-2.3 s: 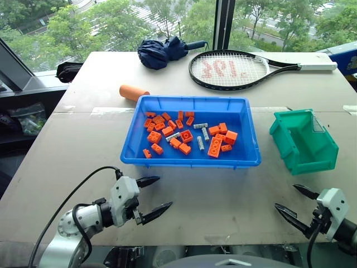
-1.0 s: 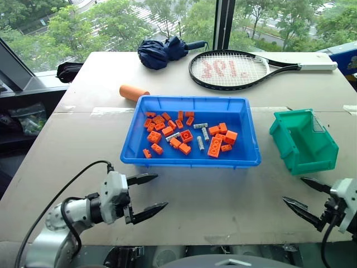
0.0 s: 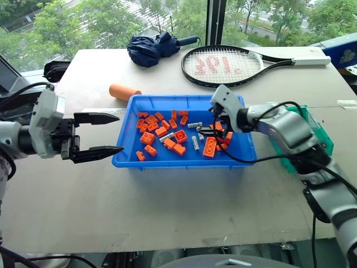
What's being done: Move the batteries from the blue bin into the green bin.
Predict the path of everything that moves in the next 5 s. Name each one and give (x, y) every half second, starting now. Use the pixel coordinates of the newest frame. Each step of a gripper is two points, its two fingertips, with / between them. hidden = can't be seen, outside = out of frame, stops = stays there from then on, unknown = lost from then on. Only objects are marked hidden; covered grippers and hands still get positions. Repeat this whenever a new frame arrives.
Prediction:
grey battery: (195, 125) (192, 126) (191, 121) (250, 109) (295, 131) hidden hidden hidden hidden hidden hidden
grey battery: (195, 143) (194, 142) (197, 143) (202, 144) (203, 143) (202, 143) stops
left gripper: (120, 119)/(124, 148) (111, 118)/(117, 146) (109, 113)/(115, 141) (143, 100)/(145, 131) (173, 94)/(171, 129) (155, 106)/(155, 136) (136, 113)/(139, 141) (134, 113)/(138, 142) (135, 112)/(138, 141) stops
right gripper: (208, 110)/(196, 131) (193, 120)/(188, 132) (191, 120)/(188, 125) (250, 108)/(246, 113) (304, 112)/(290, 121) (257, 118)/(240, 133) (209, 123)/(195, 140) (203, 124)/(190, 139) (203, 124)/(193, 136) (203, 126)/(197, 133) (205, 126)/(201, 130)

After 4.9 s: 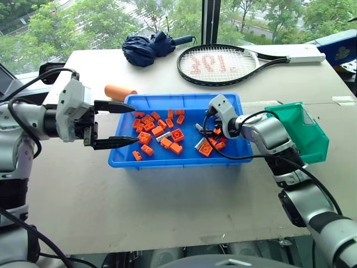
grey battery: hidden hidden hidden (296, 150) (293, 149) hidden hidden hidden hidden hidden (303, 154)
grey battery: (201, 130) (212, 109) (250, 104) (310, 121) hidden hidden hidden hidden hidden hidden hidden
grey battery: (200, 143) (202, 143) (202, 143) (202, 143) (199, 143) (203, 143) (203, 143) (204, 143) (201, 143) (216, 124) (278, 95)
long orange brick: (208, 146) (209, 146) (210, 146) (209, 146) (207, 146) (210, 146) (211, 145) (214, 142) (215, 140) hidden (220, 137)
left gripper: (136, 109)/(139, 139) (142, 103)/(146, 133) (163, 95)/(166, 125) (190, 91)/(192, 123) (169, 113)/(170, 142) (153, 122)/(154, 152) (148, 120)/(150, 150) (147, 117)/(151, 147) (147, 116)/(151, 146) (157, 106)/(160, 136) (174, 87)/(178, 117)
right gripper: (203, 128)/(199, 132) (216, 109)/(212, 113) (255, 106)/(250, 111) (312, 119)/(303, 127) (280, 105)/(260, 122) (205, 123)/(198, 144) (199, 140)/(196, 153) (203, 140)/(202, 150) (204, 140)/(204, 147) (221, 123)/(219, 128) (274, 99)/(270, 105)

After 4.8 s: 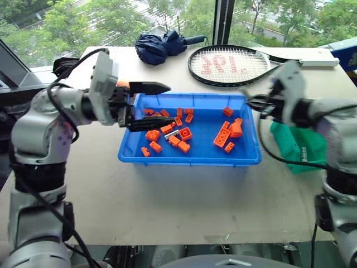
grey battery: (303, 154) hidden hidden (297, 150) (293, 149) (291, 149) (291, 149) (293, 150) (297, 151) (298, 152) (300, 154)
grey battery: (246, 95) hidden hidden (294, 129) (290, 127) (288, 127) (288, 127) (291, 128) (295, 129) (296, 129) (297, 131)
grey battery: (172, 135) (169, 135) (167, 136) (165, 136) (162, 137) (160, 138) (159, 134) (189, 109) (290, 109) (298, 135) hidden
small orange brick: (228, 112) hidden hidden hidden hidden (215, 110) (215, 110) hidden (222, 111) stops
small orange brick: (238, 122) hidden hidden hidden hidden (226, 121) (226, 121) hidden (232, 121) stops
long orange brick: (221, 137) (219, 137) (217, 137) (216, 137) (213, 137) hidden (211, 137) (212, 137) (216, 137) stops
left gripper: (171, 89)/(175, 119) (159, 95)/(164, 123) (134, 108)/(141, 133) (117, 118)/(126, 142) (128, 112)/(138, 136) (110, 120)/(119, 145) (113, 115)/(121, 140) (136, 108)/(143, 134) (185, 100)/(187, 132) (185, 108)/(187, 138) (158, 133)/(166, 160)
right gripper: (249, 98)/(246, 103) (254, 100)/(247, 110) (221, 101)/(209, 119) (176, 111)/(166, 135) (166, 119)/(157, 141) (153, 133)/(152, 152) (157, 130)/(156, 140) (191, 107)/(187, 112) (296, 103)/(287, 109) (313, 116)/(292, 131) (295, 147)/(275, 163)

